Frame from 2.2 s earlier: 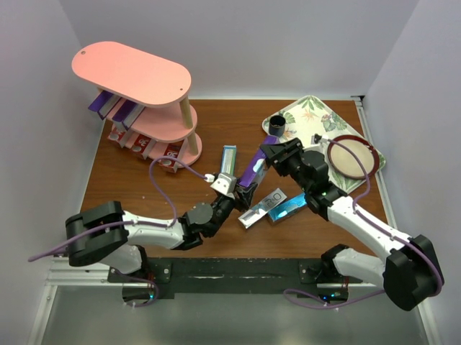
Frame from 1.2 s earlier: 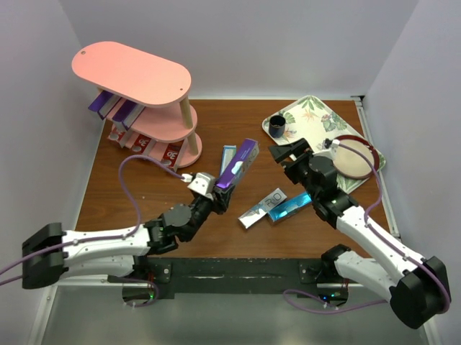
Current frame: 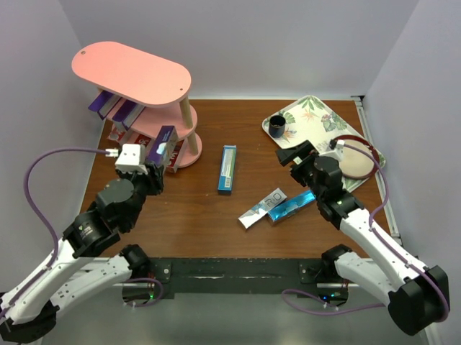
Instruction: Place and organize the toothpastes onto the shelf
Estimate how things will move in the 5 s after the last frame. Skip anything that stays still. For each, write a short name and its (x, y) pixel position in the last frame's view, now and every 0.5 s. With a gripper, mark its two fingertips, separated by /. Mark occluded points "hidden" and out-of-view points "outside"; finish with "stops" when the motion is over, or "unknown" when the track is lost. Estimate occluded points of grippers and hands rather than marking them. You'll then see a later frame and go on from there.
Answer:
purple toothpaste box: (161, 149) (148, 128) (158, 123) (160, 121) stops
robot's left gripper: (150, 163)/(162, 164) (139, 146)/(151, 146) (144, 137)/(155, 140) (146, 131)/(157, 135) (147, 130)/(158, 134) (149, 130)/(161, 135) (140, 127)/(164, 135) (127, 134)/(155, 136) (153, 158)/(176, 159) (201, 183)/(223, 189) (210, 186)/(234, 190)
robot's right gripper: (277, 151)/(292, 165) (279, 150)/(294, 163) (279, 152)/(294, 164) (277, 152)/(294, 163) (276, 153)/(292, 164) (274, 154)/(290, 164) (274, 155)/(290, 165) (275, 160)/(293, 169) (278, 168)/(298, 176) (279, 171)/(300, 178) (281, 171)/(301, 179)

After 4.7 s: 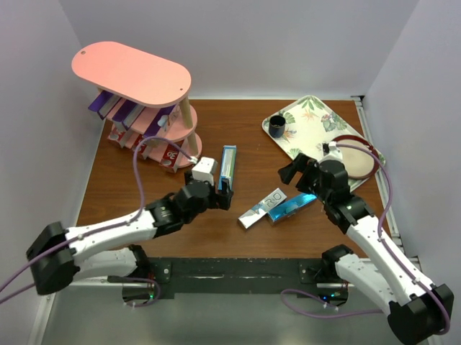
blue toothpaste box with pale label: (228, 170) (228, 170) (228, 170) (231, 162) (238, 143) (231, 113) (182, 73) (120, 56) (96, 51) (95, 54) (100, 60)
robot's left gripper: (207, 185)/(231, 191) (211, 187)/(235, 191) (215, 185)/(236, 188) (218, 186)/(230, 188) (222, 174)/(234, 179) (218, 129)/(232, 137) (162, 90)/(178, 96) (98, 80)/(114, 82) (75, 66)/(89, 70) (76, 68)/(89, 73) (78, 62)/(94, 69)
robot's right gripper: (280, 170)/(300, 178) (281, 172)/(302, 179) (281, 174)/(302, 180) (281, 174)/(303, 180) (282, 175)/(303, 181) (285, 180)/(308, 185) (286, 182)/(309, 186) (274, 185)/(295, 187) (268, 184)/(289, 185) stops

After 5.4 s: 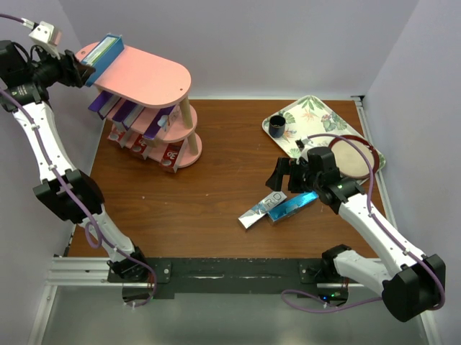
silver and blue toothpaste box: (262, 208) (262, 208) (262, 208) (262, 208) (262, 208) (262, 208) (262, 208) (262, 208) (262, 208) (260, 208) (256, 198)
robot's left gripper: (79, 60)/(95, 67) (67, 56)/(92, 64) (50, 41)/(83, 47) (136, 71)/(163, 88) (194, 144)/(212, 162) (220, 188)/(236, 207) (233, 204)/(247, 225) (240, 211)/(254, 231) (246, 211)/(256, 223) (244, 213)/(251, 223) (238, 207)/(246, 216)
robot's right gripper: (267, 183)/(288, 183) (267, 182)/(288, 183) (269, 181)/(290, 181) (284, 179)/(308, 179) (296, 182)/(321, 187) (294, 189)/(319, 195) (293, 190)/(317, 195) stops

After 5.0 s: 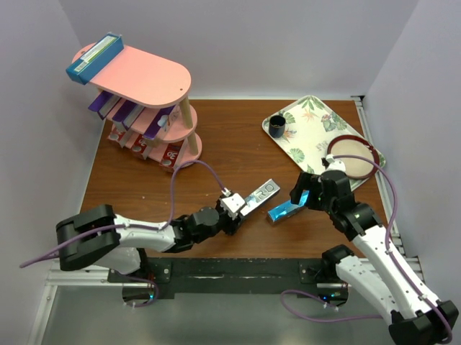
silver and blue toothpaste box: (256, 199) (257, 174) (240, 122) (186, 61) (141, 59) (128, 63) (122, 64) (119, 66) stops
robot's left gripper: (238, 207)/(246, 216) (234, 190)/(244, 200) (219, 133)/(232, 143) (163, 79)/(180, 86) (125, 77)/(141, 81) (114, 76)/(127, 80) (106, 76)/(120, 81) (106, 78)/(119, 83) (99, 70)/(121, 79) (92, 55)/(124, 66) (180, 66)/(204, 87)

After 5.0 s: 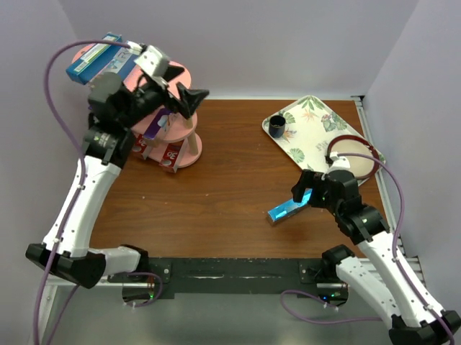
shiny blue and silver toothpaste box: (292, 206) (292, 206) (292, 206) (292, 206) (291, 206) (287, 205) (274, 187) (247, 141) (203, 89) (162, 73) (148, 77)
robot's left gripper: (185, 70)/(209, 90) (248, 153)/(263, 179) (267, 199)/(278, 225) (266, 207)/(277, 229) (272, 209)/(283, 225) (269, 212)/(275, 220) (257, 189)/(263, 196) (230, 158)/(238, 162) (189, 111)/(197, 110) (153, 99)/(159, 94) (140, 99)/(144, 92)
robot's right gripper: (293, 189)/(318, 191) (306, 184)/(332, 189) (311, 185)/(336, 192) (311, 186)/(337, 192) (309, 186)/(334, 192) stops

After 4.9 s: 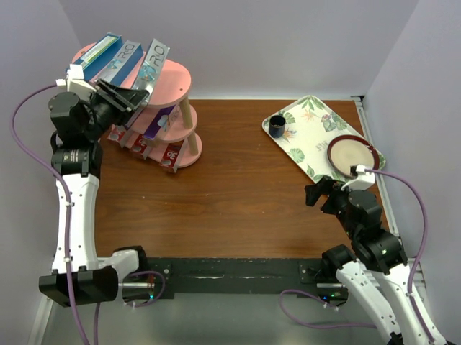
robot's left gripper: (142, 98)/(146, 91) (140, 100)/(144, 93) (140, 103)/(146, 93) (130, 103)/(140, 91) (114, 101)/(130, 87) (94, 103)/(124, 93) (64, 154)/(102, 146) (72, 182)/(106, 172) (81, 184)/(112, 174) (103, 161)/(133, 153) (104, 131)/(134, 121)
robot's right gripper: (307, 186)/(332, 191) (305, 186)/(330, 190) (305, 186)/(330, 190) (305, 186)/(330, 190) (304, 186)/(329, 190) (305, 186)/(330, 190) (317, 179)/(345, 184) (333, 180)/(362, 186) stops

